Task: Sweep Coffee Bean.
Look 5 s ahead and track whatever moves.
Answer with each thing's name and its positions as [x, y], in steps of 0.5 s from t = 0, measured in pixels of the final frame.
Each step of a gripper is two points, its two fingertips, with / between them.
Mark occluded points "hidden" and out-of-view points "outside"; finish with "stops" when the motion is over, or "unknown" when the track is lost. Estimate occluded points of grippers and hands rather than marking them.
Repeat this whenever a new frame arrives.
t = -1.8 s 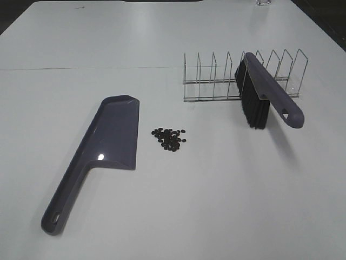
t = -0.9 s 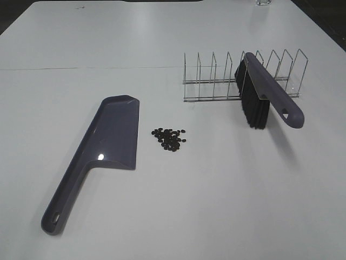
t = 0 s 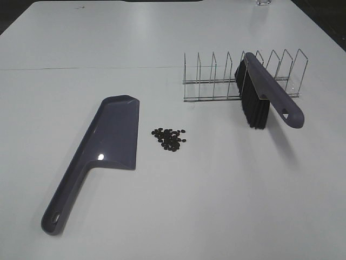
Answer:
left gripper: outside outside outside outside outside outside outside [17, 171]/[76, 177] [36, 173]/[89, 177] [49, 179]/[95, 183] [64, 175]/[98, 179]

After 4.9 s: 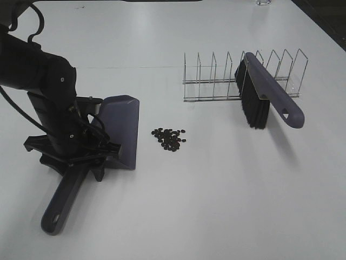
purple dustpan: [97, 154] [97, 147] [96, 143] [93, 155] [94, 154] [90, 157] [90, 159] stops
left gripper: [63, 177]/[100, 181] [65, 169]/[93, 173] [65, 164]/[86, 169] [61, 177]/[82, 182] [63, 176]/[84, 180] [59, 179]/[79, 184] [58, 183]/[78, 189] [56, 185]/[76, 190] stops
right gripper: outside outside outside outside outside outside [300, 87]/[345, 91] [258, 75]/[306, 80] [244, 82]/[292, 84] [240, 93]/[286, 93] [241, 101]/[279, 98]

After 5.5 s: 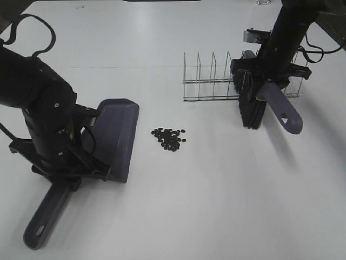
purple brush with black bristles: [262, 94] [280, 77] [276, 80] [242, 114] [224, 143] [200, 150] [170, 147] [135, 143] [129, 129] [168, 110] [209, 103]
pile of coffee beans: [169, 139] [169, 139] [169, 139] [169, 139] [169, 139] [167, 139] [146, 138] [115, 138] hidden hidden [113, 144]
right gripper: [251, 101]/[272, 97] [266, 87]/[290, 81] [260, 92]/[285, 84] [227, 124]/[247, 114] [211, 152]/[231, 145] [185, 157]/[207, 153] [155, 149]/[178, 149] [124, 139]/[147, 143] [118, 125]/[141, 128] [156, 113]/[178, 110] [196, 111]/[217, 102]

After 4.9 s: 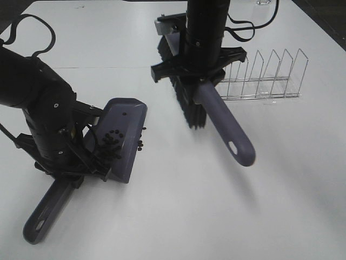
purple dustpan: [91, 158] [91, 156] [82, 150] [83, 160] [80, 159] stops
purple brush with black bristles: [201, 96] [230, 120] [230, 120] [229, 121] [223, 123] [207, 120] [183, 144] [146, 155] [122, 142] [136, 124] [173, 113]
pile of coffee beans: [114, 145] [112, 143] [105, 136] [105, 144] [101, 143] [101, 143] [101, 143] [98, 143] hidden hidden hidden
left gripper: [57, 183]/[77, 188] [58, 181]/[78, 186] [47, 174]/[68, 180] [50, 185]/[70, 191] [46, 183]/[66, 189] stops
right gripper: [188, 104]/[210, 96] [216, 129]/[236, 119] [216, 129]/[236, 119] [215, 130]/[235, 120] [209, 132]/[230, 123] [194, 131]/[215, 124] [169, 154]/[189, 148] [129, 159]/[151, 157] [108, 143]/[131, 144] [124, 126]/[147, 125] [162, 120]/[183, 115]

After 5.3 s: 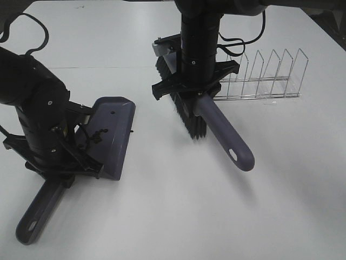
purple brush with black bristles: [198, 106] [192, 107] [184, 107] [171, 104] [152, 103] [132, 102] [150, 96] [212, 103] [270, 118] [288, 127] [275, 118]
right gripper: [187, 116]/[208, 108] [180, 117]/[201, 111] [172, 114]/[193, 112] [160, 110]/[181, 109] [140, 110]/[162, 108] [121, 110]/[143, 108] [139, 106]/[160, 100] [198, 112]/[221, 104] [254, 127]/[278, 119] [276, 139]/[298, 131] [262, 129]/[284, 123]

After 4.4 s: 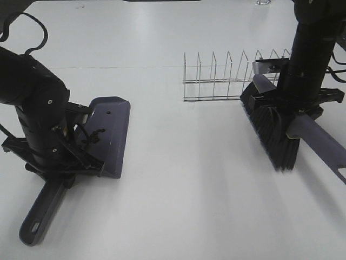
purple dustpan: [81, 157] [80, 158] [79, 159] [78, 160] [77, 161] [77, 161] [77, 162] [78, 162] [78, 163] [79, 152] [81, 147]
purple brush with black bristles: [291, 128] [277, 120] [264, 111] [252, 101] [247, 95] [243, 89] [240, 82] [242, 84] stops
pile of coffee beans: [90, 139] [90, 140] [90, 141] [90, 142] [89, 142] [89, 142] [89, 143] [89, 143] [89, 143] [88, 134] [88, 130]
left gripper: [48, 183]/[69, 188] [47, 184]/[67, 190] [46, 185]/[66, 191] [44, 186]/[65, 192] [43, 187]/[63, 193] [43, 187]/[63, 194] [43, 188]/[63, 194] [43, 189]/[64, 195] [43, 189]/[64, 196] [45, 178]/[66, 184] [48, 171]/[70, 176]
right gripper: [279, 141]/[301, 133] [265, 131]/[287, 124] [251, 121]/[273, 115] [240, 110]/[261, 106] [235, 101]/[256, 99] [228, 91]/[255, 89] [221, 74]/[257, 73] [226, 64]/[262, 64] [231, 54]/[267, 56] [244, 40]/[284, 44] [264, 52]/[310, 58]

